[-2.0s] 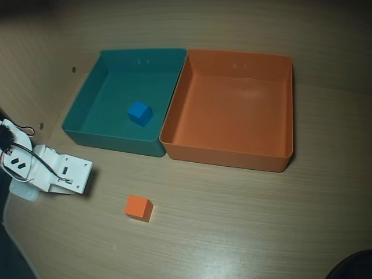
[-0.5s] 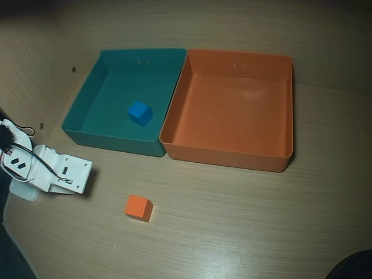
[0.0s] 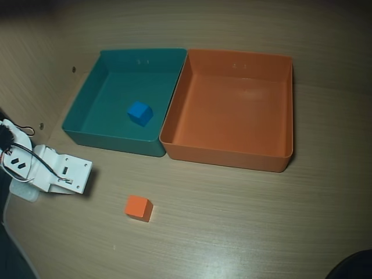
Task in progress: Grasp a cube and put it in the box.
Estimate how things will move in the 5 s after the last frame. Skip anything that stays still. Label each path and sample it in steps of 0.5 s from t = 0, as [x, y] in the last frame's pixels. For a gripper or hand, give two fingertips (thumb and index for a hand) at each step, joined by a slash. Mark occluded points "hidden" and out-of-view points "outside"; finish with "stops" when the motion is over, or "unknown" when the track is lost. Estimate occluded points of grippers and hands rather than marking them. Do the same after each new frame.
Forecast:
gripper: [76, 195]/[76, 195] [76, 195]/[76, 195] [76, 195]/[76, 195] [74, 193]/[74, 193] [69, 184]/[69, 184] [93, 187]/[107, 159] [124, 196]/[142, 156] [139, 219]/[153, 178] [136, 231]/[148, 193] [138, 229]/[148, 192] [140, 227]/[145, 208]

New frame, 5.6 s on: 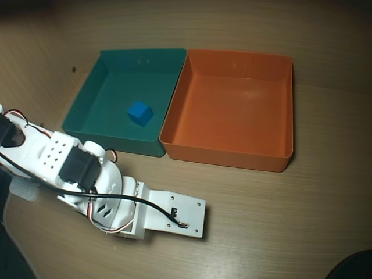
orange cube: hidden hidden [182, 87] [209, 95] [213, 109] [219, 117] stops
gripper: [143, 229]/[148, 211] [168, 212]/[174, 189] [190, 106]/[192, 83] [216, 108]/[214, 91] [217, 117]/[215, 102] [215, 117]/[211, 82] [217, 121]/[213, 88] [216, 114]/[216, 114] [210, 120]/[210, 120] [136, 171]/[136, 171] [101, 193]/[101, 193]

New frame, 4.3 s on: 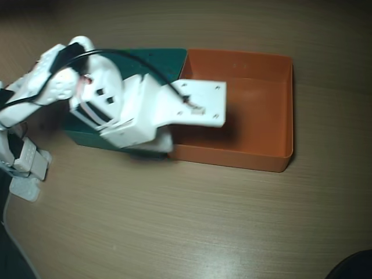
orange cube: [219, 117] [219, 117] [219, 117] [219, 117] [219, 117] [219, 117] [185, 156] [138, 207] [136, 203] stops
human hand: outside outside outside outside outside [224, 128]/[231, 105] [188, 167]/[197, 143] [141, 219]/[153, 194] outside outside outside
gripper: [175, 147]/[175, 147] [107, 185]/[107, 185] [94, 199]/[94, 199] [90, 197]/[90, 197] [77, 194]/[77, 194] [77, 194]/[77, 194] [77, 194]/[77, 194] [77, 194]/[77, 194] [77, 194]/[77, 194] [75, 193]/[75, 193] [70, 177]/[70, 177]

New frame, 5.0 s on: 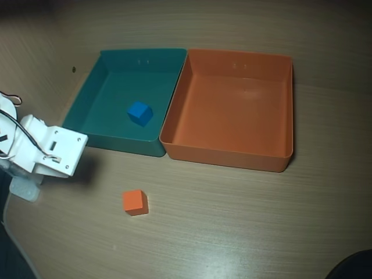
orange cube: [135, 202] [135, 202] [135, 202] [135, 202] [135, 202] [135, 202] [135, 202] [136, 203] [140, 204] [148, 203] [162, 195]
gripper: [70, 177]/[70, 177] [90, 180]/[95, 166] [93, 190]/[101, 153] [131, 207]/[134, 167] [137, 209]/[137, 172] [136, 218]/[133, 182] [135, 221]/[132, 186] [137, 219]/[133, 184] [138, 219]/[136, 202] [147, 218]/[146, 199] [161, 208]/[164, 186]

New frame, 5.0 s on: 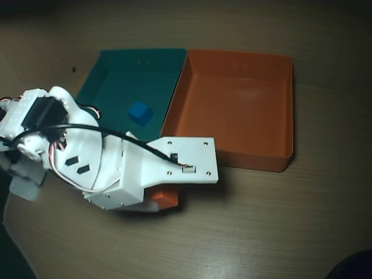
orange cube: [162, 195] [189, 135] [205, 113] [208, 116] [209, 120] [209, 124] stops
gripper: [161, 208]/[164, 186] [188, 128]/[190, 107] [211, 122]/[210, 105] [209, 123]/[207, 107] [207, 122]/[202, 86] [208, 122]/[204, 93] [208, 122]/[208, 122] [202, 123]/[202, 123] [139, 140]/[139, 140] [105, 191]/[105, 191] [95, 205]/[95, 205]

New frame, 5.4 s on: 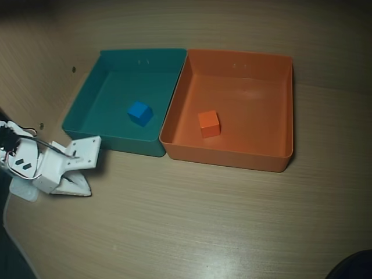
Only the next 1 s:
gripper: [92, 197]/[92, 197] [78, 195]/[78, 195] [76, 195]/[76, 195]

